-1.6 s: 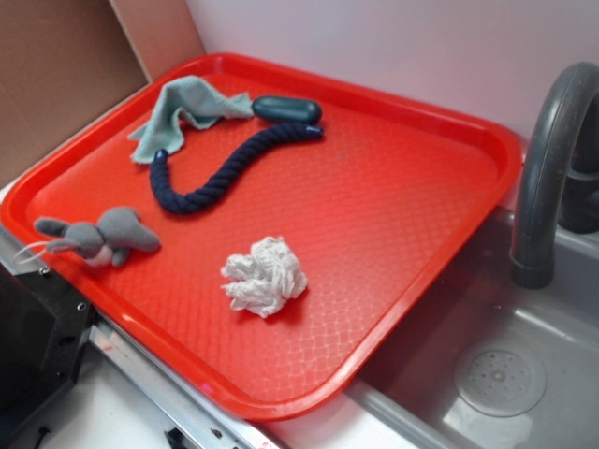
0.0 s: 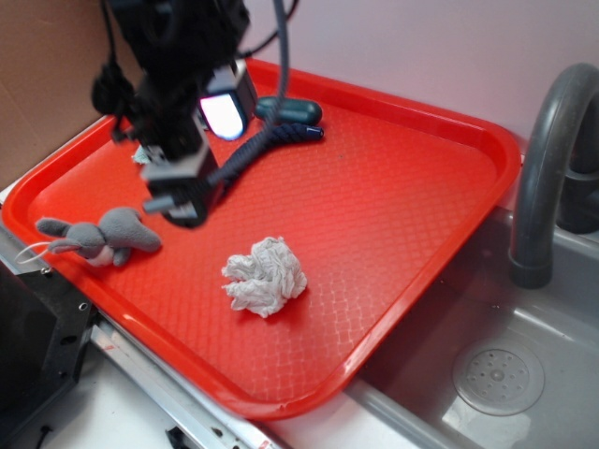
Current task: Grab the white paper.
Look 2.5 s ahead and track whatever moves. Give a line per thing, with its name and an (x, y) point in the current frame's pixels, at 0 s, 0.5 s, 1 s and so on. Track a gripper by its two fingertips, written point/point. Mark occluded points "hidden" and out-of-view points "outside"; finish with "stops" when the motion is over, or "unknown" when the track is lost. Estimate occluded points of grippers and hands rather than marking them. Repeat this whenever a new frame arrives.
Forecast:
crumpled white paper: (265, 277) (268, 280) (272, 283) (271, 273) (242, 216) (125, 80)
black robot gripper: (194, 221)/(231, 137) (223, 266)/(251, 196) (251, 311)/(271, 255) (264, 315)/(276, 272) (242, 251)/(250, 219) (128, 112)/(139, 89)

